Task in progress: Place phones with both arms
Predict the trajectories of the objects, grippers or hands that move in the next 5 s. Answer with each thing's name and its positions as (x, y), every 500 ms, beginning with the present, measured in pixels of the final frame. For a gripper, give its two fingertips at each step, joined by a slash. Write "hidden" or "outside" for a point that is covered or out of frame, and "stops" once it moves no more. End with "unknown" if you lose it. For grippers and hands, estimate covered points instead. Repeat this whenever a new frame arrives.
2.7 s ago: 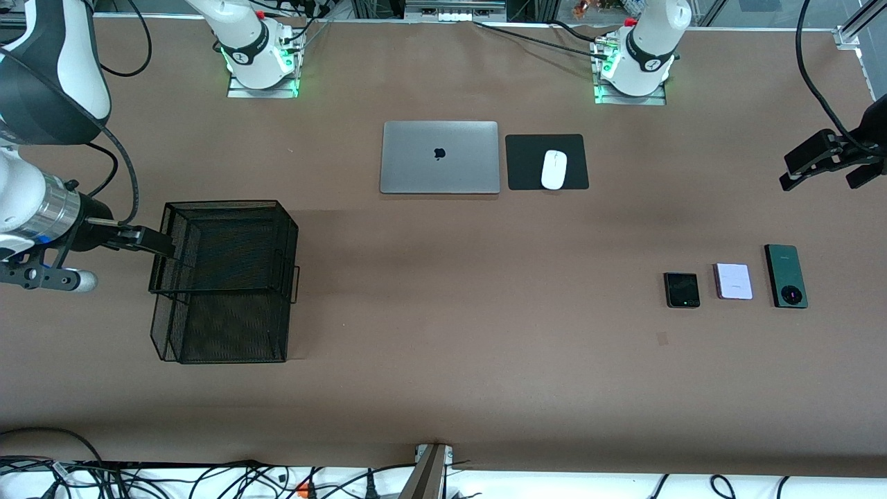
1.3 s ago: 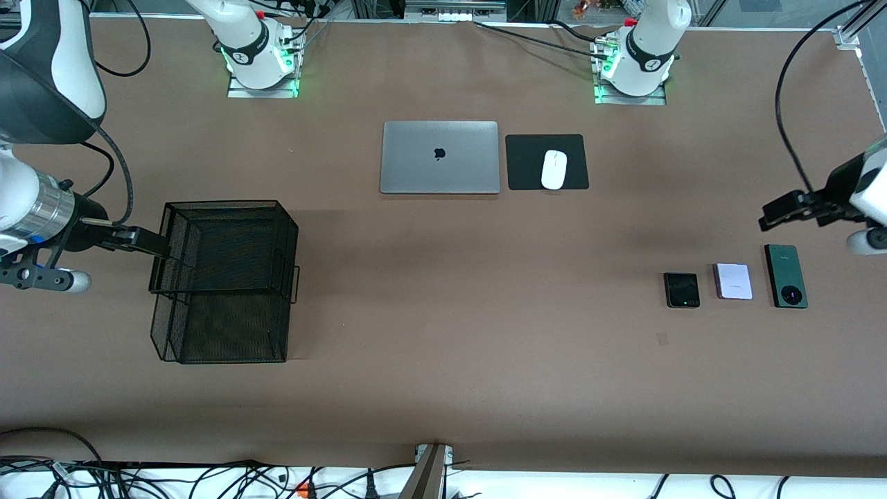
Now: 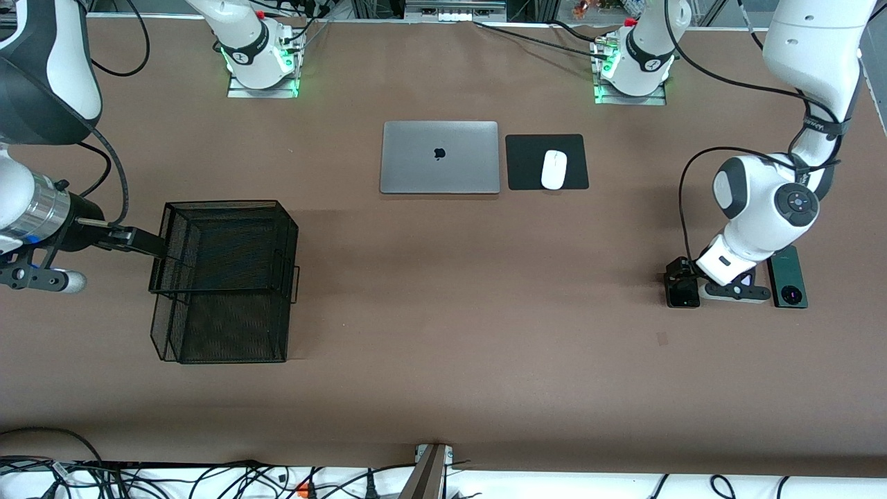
small black folded phone: (682, 290) (682, 290) (682, 290) (682, 290) (665, 302) (587, 291) (514, 275) (454, 261) (426, 257) (417, 257) (412, 258)
robot's left gripper: (672, 282)/(710, 285) (665, 285)/(701, 288) (662, 287)/(697, 290) (665, 290)/(695, 291) (658, 303)/(689, 305) (567, 289)/(596, 288) (491, 270)/(522, 264) (427, 252)/(457, 248) (397, 256)/(427, 254) (395, 258)/(426, 256) (402, 270)/(439, 266)

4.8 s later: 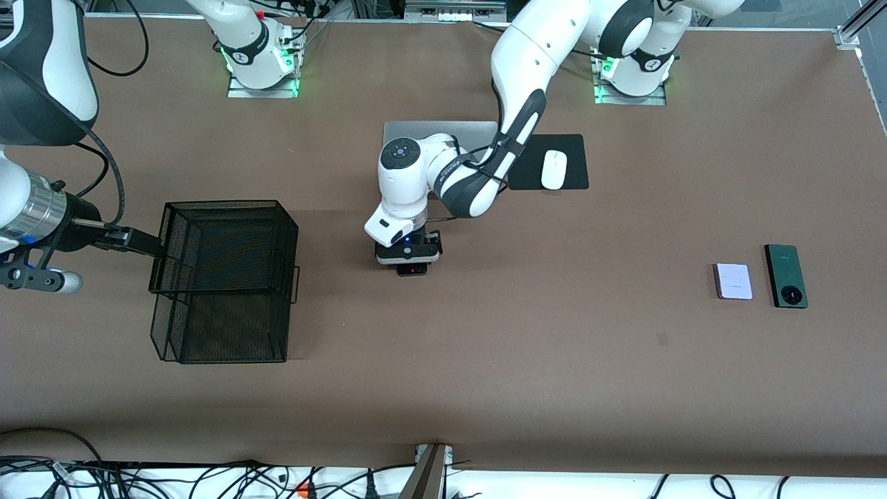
robot's left gripper: (391, 262)/(427, 260) (443, 281)/(483, 275) (522, 274)/(564, 271) (637, 279)/(681, 280) (715, 280)/(759, 283) (740, 274)/(781, 278) (731, 278)/(769, 282) (722, 281)/(757, 283) (719, 282)/(755, 282) (715, 283)/(749, 282) (716, 284)/(746, 283)
robot's right gripper: (112, 246)/(160, 254) (112, 246)/(160, 254) (112, 247)/(160, 255) (175, 261)/(222, 267) (324, 263)/(367, 271) (373, 270)/(412, 274) (388, 268)/(425, 266) (390, 267)/(426, 263) (394, 267)/(429, 261) (397, 267)/(427, 261) (394, 272)/(423, 267)

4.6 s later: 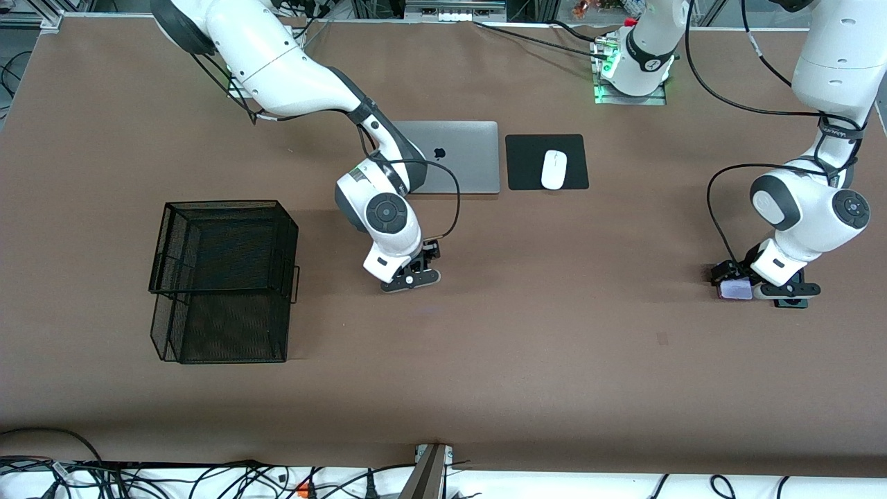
small black folded phone: (412, 258) (405, 266) (302, 273) (208, 263) (189, 251) (194, 245) (196, 248) stops
lavender folded phone: (733, 281) (733, 281) (731, 284) (728, 290) (675, 305) (600, 304) (537, 287) (474, 271) (421, 258) (410, 256) (410, 256)
robot's left gripper: (715, 283)/(749, 282) (716, 285)/(746, 284) (714, 285)/(743, 285) (713, 292)/(742, 293) (657, 308)/(686, 305) (583, 310)/(611, 300) (489, 286)/(519, 276) (452, 270)/(482, 261) (403, 257)/(434, 254) (394, 258)/(425, 257) (407, 271)/(445, 267)
robot's right gripper: (397, 267)/(426, 261) (389, 276)/(419, 272) (278, 280)/(316, 282) (183, 270)/(223, 269) (171, 260)/(207, 257) (180, 251)/(213, 248) (174, 255)/(209, 254) (164, 264)/(204, 264) (149, 282)/(193, 284) (152, 286)/(195, 294) (161, 280)/(204, 288)

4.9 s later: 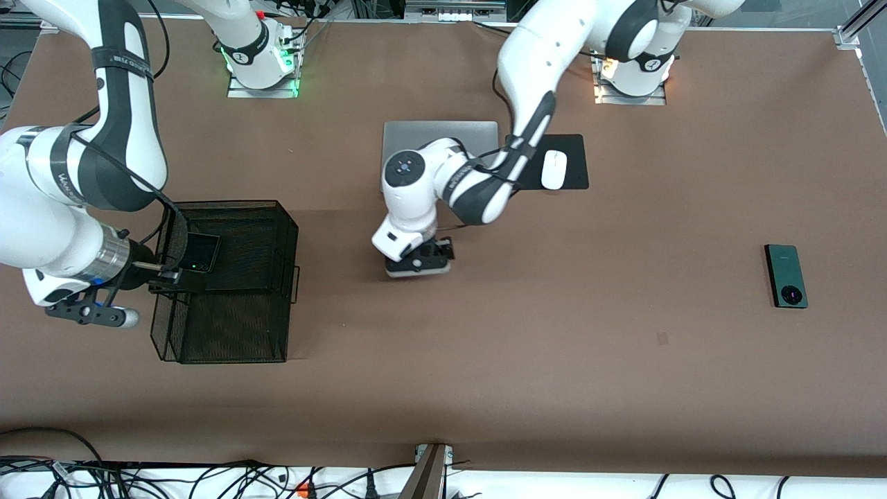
lavender folded phone: (410, 256) (410, 256) (410, 256) (410, 256) (410, 256) (410, 256) (410, 256) (410, 256) (410, 256) (400, 260) (319, 285)
robot's left gripper: (402, 267)/(438, 264) (487, 285)/(528, 280) (615, 282)/(660, 284) (736, 277)/(782, 284) (779, 272)/(824, 278) (792, 265)/(836, 268) (790, 264)/(831, 267) (786, 266)/(825, 268) (772, 271)/(809, 271) (769, 272)/(805, 271) (763, 274)/(798, 274)
robot's right gripper: (158, 282)/(201, 290) (257, 262)/(299, 272) (382, 253)/(421, 255) (386, 265)/(423, 261) (391, 261)/(427, 258) (389, 259)/(425, 257) (389, 258)/(424, 258) (389, 258)/(425, 258) (393, 259)/(427, 259) (388, 269)/(418, 270) (297, 282)/(334, 286)

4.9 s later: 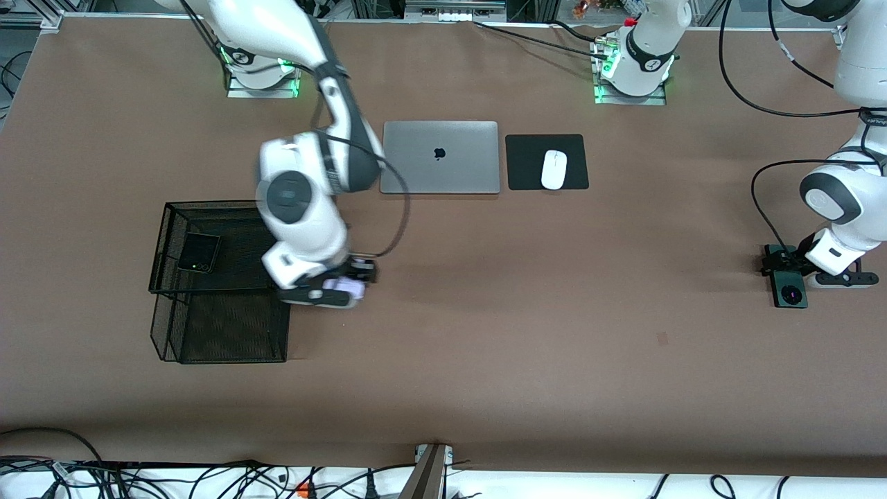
lavender folded phone: (348, 280) (237, 300) (209, 318) (218, 314) (226, 310) stops
dark green smartphone: (786, 276) (786, 276) (783, 280) (784, 288) (758, 300) (679, 307) (574, 297) (487, 284) (438, 277) (423, 266) (409, 255)
robot's left gripper: (765, 273)/(801, 273) (763, 275)/(797, 275) (767, 278)/(796, 278) (764, 284)/(792, 286) (746, 301)/(773, 299) (672, 313)/(699, 305) (553, 296)/(582, 287) (461, 279)/(492, 273) (414, 277)/(444, 273) (398, 259)/(427, 257) (392, 259)/(428, 257)
robot's right gripper: (328, 280)/(363, 284) (216, 301)/(254, 304) (189, 320)/(226, 322) (208, 313)/(242, 313) (207, 312)/(244, 310) (201, 318)/(241, 317) (168, 313)/(210, 312) (141, 278)/(185, 278) (142, 270)/(185, 271) stops

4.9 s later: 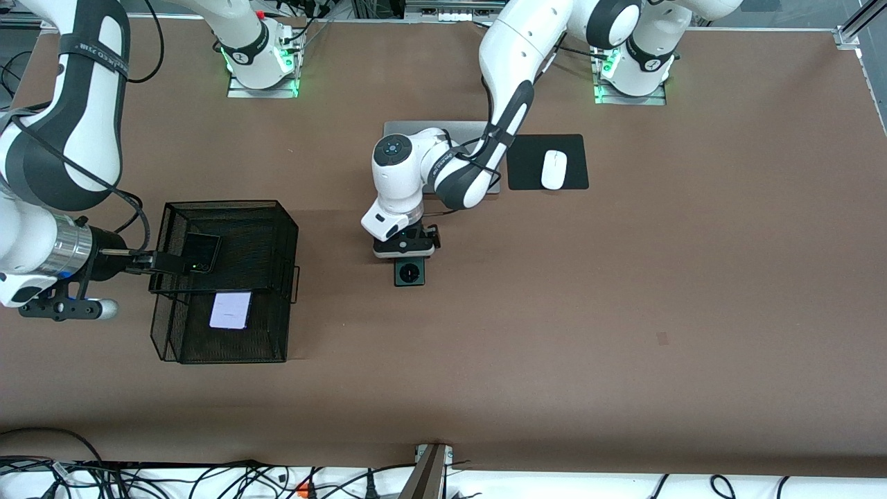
dark green smartphone: (409, 255) (409, 255) (409, 255) (409, 255) (409, 255) (409, 255) (409, 255) (409, 255) (396, 267) (294, 263) (244, 253)
robot's left gripper: (391, 257)/(426, 255) (435, 285)/(475, 280) (577, 300)/(623, 296) (715, 284)/(768, 283) (775, 266)/(829, 265) (766, 239)/(820, 241) (733, 220)/(785, 223) (738, 206)/(793, 210) (738, 203)/(792, 206) (742, 201)/(799, 206) (752, 198)/(814, 205)
robot's right gripper: (143, 269)/(186, 271) (166, 266)/(209, 269) (315, 249)/(359, 246) (376, 257)/(413, 251) (387, 261)/(422, 255) (389, 259)/(423, 253) (391, 258)/(425, 252) (395, 259)/(424, 254) (381, 270)/(412, 268) (280, 271)/(316, 274) (218, 252)/(253, 251)

